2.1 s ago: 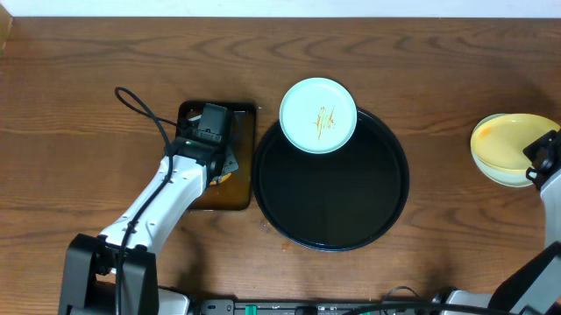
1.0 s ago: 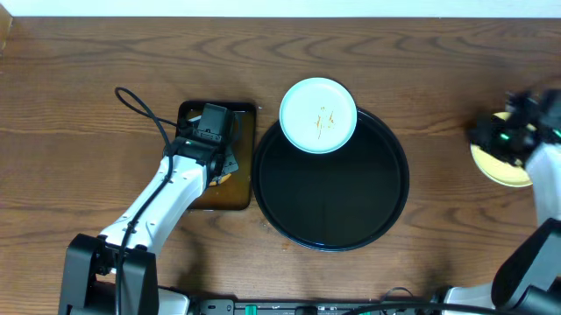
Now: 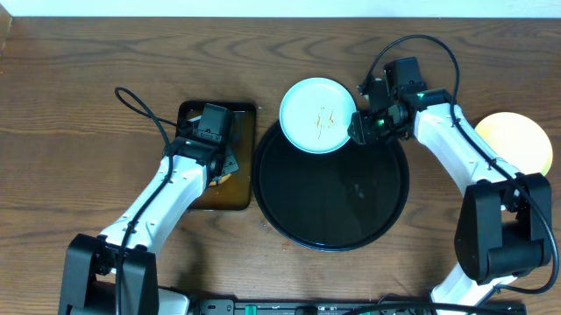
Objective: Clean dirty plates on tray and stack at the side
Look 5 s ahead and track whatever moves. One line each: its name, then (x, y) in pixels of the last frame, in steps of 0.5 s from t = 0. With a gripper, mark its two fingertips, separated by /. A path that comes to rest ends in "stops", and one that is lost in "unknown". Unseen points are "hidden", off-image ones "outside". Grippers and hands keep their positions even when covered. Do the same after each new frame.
pale blue plate: (318, 116) (318, 116) (318, 116) (318, 116) (315, 118) (312, 129) (319, 145) (325, 162) (322, 166) stops
green and orange sponge: (217, 167) (217, 167) (217, 167) (217, 167) (217, 167) (223, 165) (235, 158) (248, 152) (306, 163) (333, 167) (331, 172)
robot's left gripper: (209, 165)/(211, 164) (209, 165)/(210, 165) (209, 166)/(210, 165) (208, 166)/(210, 165) (208, 167)/(210, 166) (208, 166)/(210, 166) (208, 166)/(210, 166) (246, 152)/(248, 152) (305, 164)/(307, 164) (332, 168)/(333, 168) (330, 173)/(331, 173)
robot's right gripper: (351, 131)/(368, 129) (349, 91)/(368, 87) (344, 74)/(365, 62) (335, 91)/(351, 81) (338, 96)/(340, 95) (345, 110)/(345, 110) (367, 132)/(367, 132) (362, 164)/(362, 164) (357, 169)/(357, 169) stops

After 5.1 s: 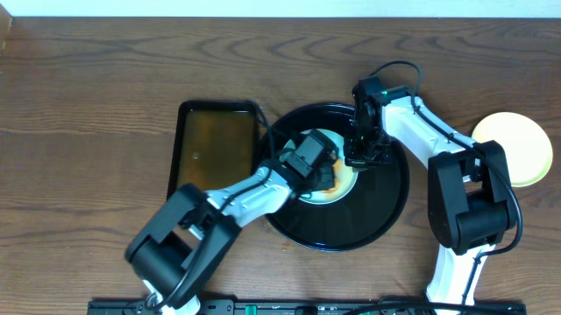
pale blue plate: (319, 166) (317, 167) (317, 167) (316, 166) (313, 161) (311, 155) (319, 151) (343, 147) (355, 142) (358, 135) (361, 128)
green and orange sponge: (330, 173) (289, 171) (256, 164) (230, 158) hidden hidden hidden hidden hidden hidden hidden
robot's left gripper: (323, 175)/(324, 174) (280, 169)/(282, 169) (268, 145)/(269, 145) (216, 153)/(218, 152) (214, 157)/(216, 157) (214, 158)/(216, 157) (214, 158)/(216, 157) (214, 158)/(216, 157) (215, 157)/(217, 156) (205, 151)/(207, 150) (206, 162)/(208, 162)
robot's right gripper: (356, 169)/(356, 169) (354, 170)/(354, 170) (354, 170)/(354, 170) (349, 162)/(352, 162) (340, 163)/(340, 163) (346, 157)/(346, 157) (352, 144)/(352, 144) (391, 129)/(391, 129) (381, 132)/(381, 132) (398, 116)/(398, 116) (394, 112)/(394, 112)

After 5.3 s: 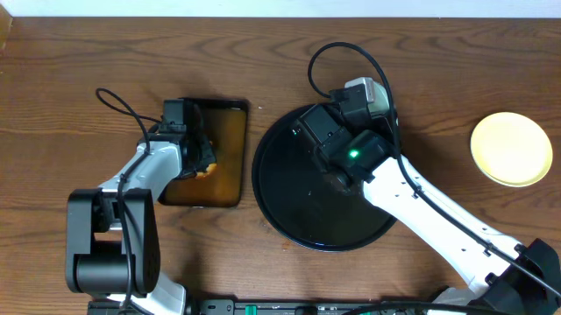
pale blue plate: (363, 123) (363, 123) (369, 123) (398, 122) (427, 120) (463, 121) (514, 133) (516, 152) (512, 150) stops
green and orange sponge: (202, 159) (230, 163) (223, 163) stops
robot's left gripper: (196, 161)/(198, 161) (227, 164)/(228, 164) (213, 163)/(214, 163) (207, 154)/(226, 152) (202, 161)/(223, 158) (199, 161)/(221, 159) (199, 162)/(221, 159) (198, 162)/(222, 159) (186, 170)/(219, 164) (169, 192)/(203, 182) (156, 193)/(193, 185)
robot's right gripper: (393, 113)/(393, 113) (391, 114)/(391, 114) (390, 115)/(390, 115) (392, 114)/(392, 114) (438, 116)/(438, 116) (520, 133)/(520, 133) outside (547, 143)/(559, 160) (450, 123)/(473, 133) (394, 140)/(439, 140) (393, 148)/(440, 146)

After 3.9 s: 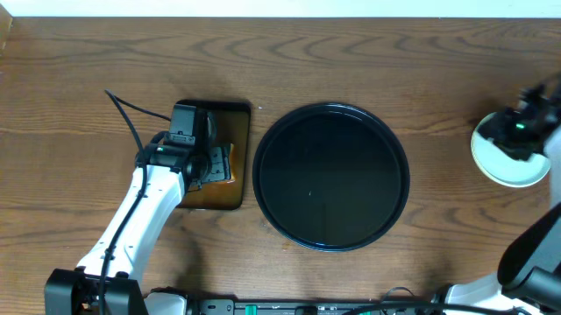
robot's left gripper: (192, 170)/(221, 166) (170, 190)/(203, 180) (159, 190)/(196, 181) (146, 201)/(186, 194) stops
robot's right gripper: (473, 127)/(490, 139) (399, 136)/(443, 137) (390, 144)/(436, 142) (408, 165)/(459, 163) (408, 179)/(458, 178) (410, 181)/(461, 179) (424, 161)/(479, 159) (419, 170)/(470, 168) (403, 180)/(450, 178) stops

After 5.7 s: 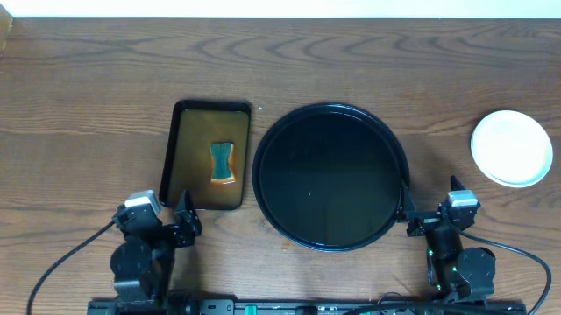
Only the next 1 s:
robot's left gripper: (149, 198)/(184, 190) (152, 182)/(188, 177) (152, 182)/(188, 178)

